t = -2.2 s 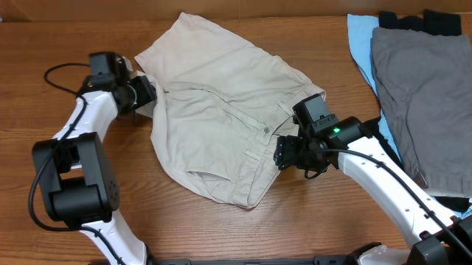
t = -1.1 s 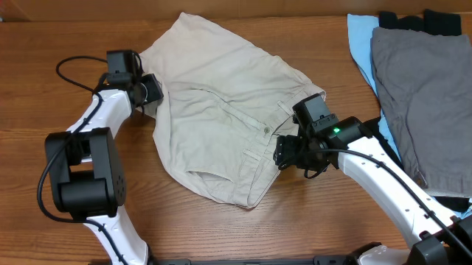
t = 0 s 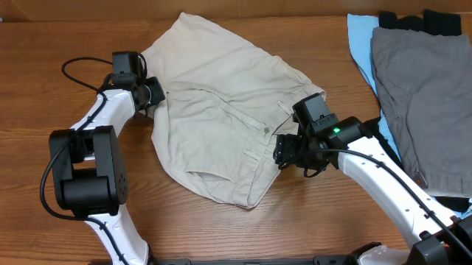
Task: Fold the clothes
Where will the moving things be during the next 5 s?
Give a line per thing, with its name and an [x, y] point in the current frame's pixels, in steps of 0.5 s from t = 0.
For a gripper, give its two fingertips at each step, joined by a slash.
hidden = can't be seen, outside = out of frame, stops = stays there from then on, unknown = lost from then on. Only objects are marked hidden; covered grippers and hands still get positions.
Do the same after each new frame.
robot's left gripper: [154, 94]/[154, 94] [145, 106]/[160, 100] [148, 104]/[158, 100] [151, 95]/[154, 94] [146, 100]/[148, 99] [123, 114]/[123, 114] [86, 108]/[87, 108] [93, 115]/[93, 115] [103, 122]/[103, 121] [105, 118]/[105, 118] [106, 118]/[106, 118]
robot's right gripper: [275, 156]/[300, 160] [275, 156]/[300, 160] [274, 156]/[300, 160] [274, 156]/[300, 160] [274, 156]/[300, 159] [271, 161]/[290, 165] [254, 181]/[279, 181] [234, 209]/[259, 204] [229, 218]/[242, 214] [224, 215]/[244, 206] [234, 209]/[234, 209]

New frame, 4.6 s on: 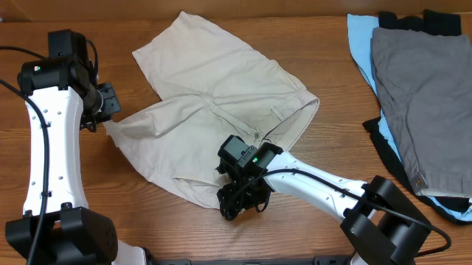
beige shorts: [216, 114] [216, 114] [217, 115] [232, 115] [238, 132] [243, 128] [243, 127] [244, 126] [244, 126] [244, 126] [237, 125]
robot's left gripper: [106, 118]/[106, 118] [106, 118]/[106, 118] [106, 120]/[106, 120] [99, 119]/[99, 119] [93, 116]/[93, 116] [144, 74]/[145, 74] [170, 68]/[170, 68] [167, 68]/[200, 68] [149, 81]/[181, 83] [159, 110]/[181, 112] [146, 121]/[169, 117]
robot's right gripper: [224, 214]/[244, 205] [234, 209]/[234, 209] [247, 207]/[247, 207] [306, 182]/[306, 182] [341, 181]/[341, 181] [354, 141]/[354, 141] [347, 124]/[347, 124] [336, 112]/[362, 126] [321, 123]/[350, 136] [317, 133]/[345, 145] [317, 127]/[343, 139]

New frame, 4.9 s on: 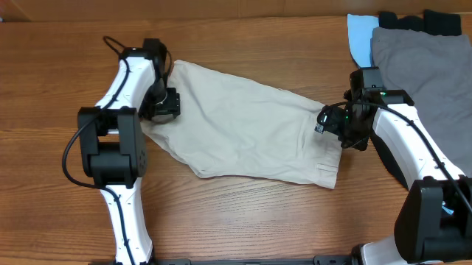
beige shorts: [238, 125] [228, 125] [220, 125] [220, 125] [220, 125] [220, 125] [220, 125] [220, 125] [217, 126] [225, 127] [247, 125]
robot's left gripper: [150, 119]/[172, 116] [128, 129]/[154, 123] [124, 109]/[153, 103] [125, 88]/[155, 84] [131, 81]/[155, 79] [147, 103]/[156, 102] [152, 111]/[152, 111] [151, 112]/[151, 112] [150, 112]/[150, 112] [151, 121]/[151, 121] [177, 126]/[177, 125]
robot's right gripper: [317, 128]/[343, 140] [310, 122]/[336, 134] [306, 122]/[331, 133] [301, 122]/[326, 132] [299, 121]/[325, 131] [300, 121]/[326, 131] [303, 124]/[331, 134] [301, 134]/[329, 143] [298, 137]/[312, 142] [312, 148]/[313, 149] [329, 109]/[330, 109]

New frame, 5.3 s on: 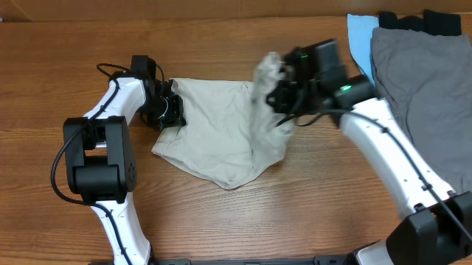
beige shorts: [223, 127] [213, 127] [209, 125] [205, 121] [204, 121] [204, 121] [204, 122] [200, 110] [192, 87] [119, 64] [99, 60]
robot's left gripper: [184, 123]/[185, 123] [185, 121]/[185, 121] [165, 105]/[179, 101] [122, 68]/[139, 62] [136, 71]/[162, 67] [152, 105]/[183, 104] [155, 116]/[182, 116] [174, 119]/[175, 119] [153, 100]/[154, 99] [104, 93]/[104, 92] [95, 89]/[94, 88]
robot's right gripper: [268, 100]/[269, 100] [208, 108]/[208, 108] [207, 104]/[208, 104] [173, 113]/[200, 108] [233, 90]/[262, 93] [294, 86]/[322, 98] [296, 86]/[325, 98] [298, 87]/[327, 98] [298, 90]/[328, 101] stops

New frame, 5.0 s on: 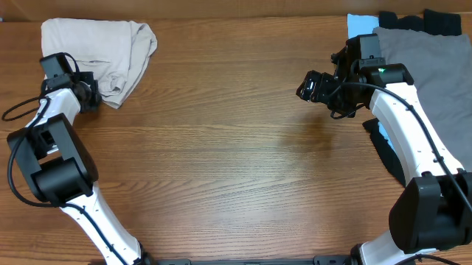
beige shorts: [98, 60] [87, 62] stops
robot's left gripper: [94, 89]/[94, 88] [83, 93]/[83, 91] [77, 98]/[82, 68] [49, 83]/[74, 56] [90, 60]/[122, 43] stops
robot's right gripper: [298, 93]/[328, 105] [298, 93]/[328, 104] [298, 91]/[328, 103] [307, 74]/[339, 86] [343, 89]/[384, 99] [346, 95]/[388, 106] [352, 96]/[392, 101] [339, 140]/[374, 140] [338, 148]/[371, 149] stops

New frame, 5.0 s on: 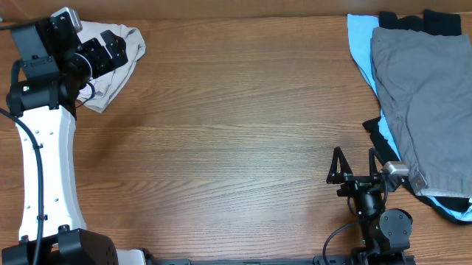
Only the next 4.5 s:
robot's left gripper: [90, 61]/[122, 44] [90, 62]/[123, 45] [116, 92]/[155, 85] [121, 149]/[160, 146] [124, 158]/[161, 155] stops

